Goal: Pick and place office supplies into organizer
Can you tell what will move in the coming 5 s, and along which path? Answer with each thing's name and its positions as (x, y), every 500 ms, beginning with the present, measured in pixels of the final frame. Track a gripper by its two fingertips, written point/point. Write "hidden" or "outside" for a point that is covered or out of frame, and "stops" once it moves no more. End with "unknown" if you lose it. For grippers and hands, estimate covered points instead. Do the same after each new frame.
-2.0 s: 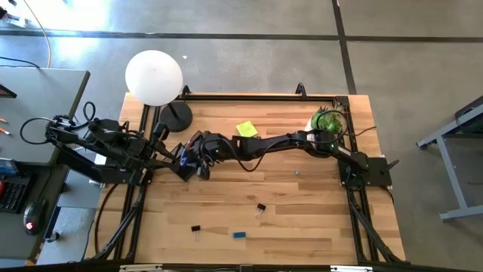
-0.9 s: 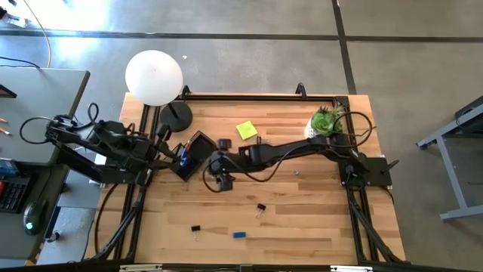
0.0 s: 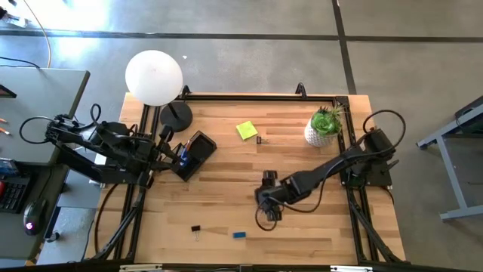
robot's left gripper: (186, 163)/(185, 167) (186, 166)/(185, 170) (194, 193)/(191, 196) (185, 218)/(182, 220) (192, 223)/(188, 225) (198, 226)/(186, 230) (199, 228)/(189, 230) (201, 228)/(190, 232) (201, 227)/(191, 230) (199, 227)/(193, 229) (210, 199)/(205, 203)

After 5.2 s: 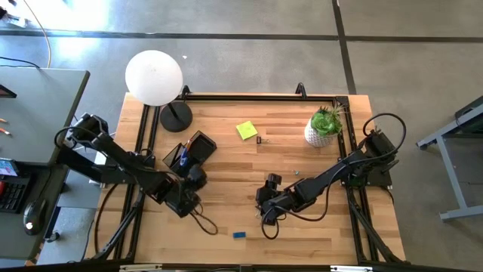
black binder clip: hidden hidden hidden (198, 176) (197, 175) (197, 175) (198, 174) (200, 173) (206, 172) (207, 172) (208, 165)
robot's left gripper: (206, 182)/(202, 187) (192, 166)/(191, 172) (190, 166)/(190, 172) (191, 173)/(191, 180) (172, 161)/(175, 168) (185, 167)/(188, 174) (195, 168)/(197, 175) (201, 170)/(204, 177) (205, 168)/(207, 175) stops
robot's right gripper: (256, 206)/(258, 191) (256, 206)/(258, 191) (256, 206)/(258, 191) (255, 202)/(256, 187) (254, 195)/(254, 180) (233, 194)/(235, 178) (218, 173)/(221, 162) (214, 172)/(214, 166) stops

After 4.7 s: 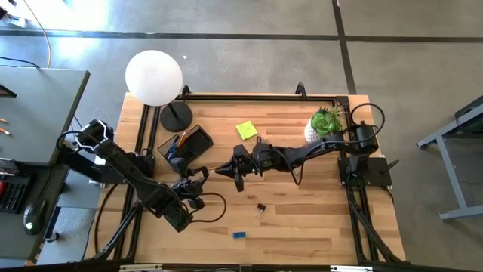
black binder clip: (207, 172) (209, 161) (200, 159) hidden hidden hidden (202, 173) (202, 173) (202, 173) (202, 173) hidden
robot's left gripper: (205, 168)/(207, 175) (201, 165)/(204, 173) (195, 159)/(200, 173) (195, 150)/(199, 162) (191, 151)/(195, 160) (192, 158)/(195, 164) (191, 157)/(193, 161) (179, 148)/(181, 153) (185, 178)/(184, 184) stops
robot's right gripper: (216, 170)/(216, 170) (217, 164)/(217, 163) (213, 157)/(213, 157) (195, 164)/(195, 164) (191, 159)/(191, 158) (191, 157)/(192, 155) (200, 164)/(202, 156) (202, 175)/(202, 166) (202, 174)/(202, 169) (202, 172)/(202, 172) (198, 175)/(198, 175)

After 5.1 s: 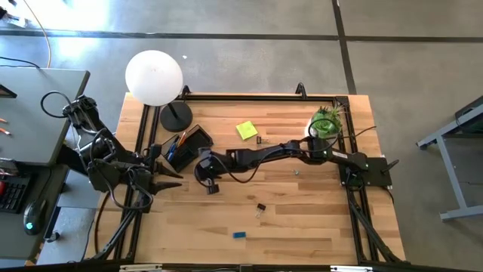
robot's right gripper: (195, 175)/(195, 175) (202, 177)/(202, 175) (201, 181)/(201, 176) (201, 178)/(201, 177) (194, 180)/(194, 180) (201, 174)/(200, 172) (203, 186)/(197, 179) (203, 187)/(198, 181) (203, 185)/(202, 183) (201, 183)/(201, 183) (192, 180)/(192, 180)

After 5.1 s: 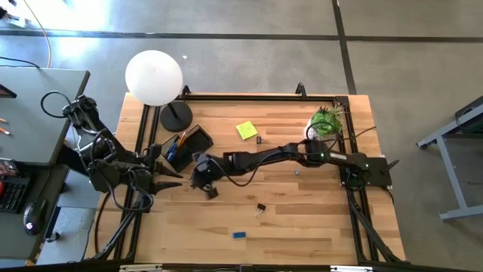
robot's right gripper: (191, 182)/(191, 180) (187, 187)/(192, 175) (191, 189)/(197, 177) (193, 189)/(197, 179) (194, 188)/(196, 182) (182, 178)/(184, 172) (185, 166)/(185, 158) (192, 177)/(191, 171) (193, 178)/(191, 168) (192, 178)/(190, 169) (192, 182)/(189, 173)

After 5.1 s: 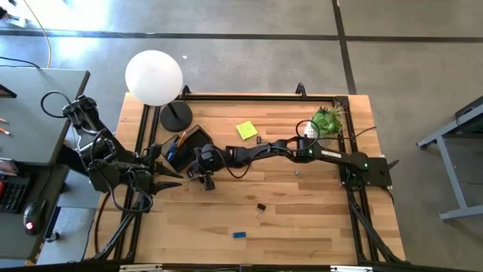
black binder clip: (191, 175) (192, 189) (192, 190) (192, 189) (192, 188) (192, 188) hidden hidden hidden hidden hidden
robot's left gripper: (183, 179)/(182, 184) (183, 182)/(182, 187) (187, 195)/(186, 200) (187, 196)/(186, 201) (187, 195)/(185, 200) (186, 192)/(185, 197) stops
robot's right gripper: (192, 181)/(189, 173) (195, 197)/(193, 190) (194, 193)/(191, 183) (193, 193)/(190, 183) (194, 193)/(192, 185) (188, 189)/(186, 181) (184, 160)/(184, 153) (186, 158)/(185, 151) (194, 161)/(193, 151) (235, 177)/(235, 169) (257, 202)/(256, 196)

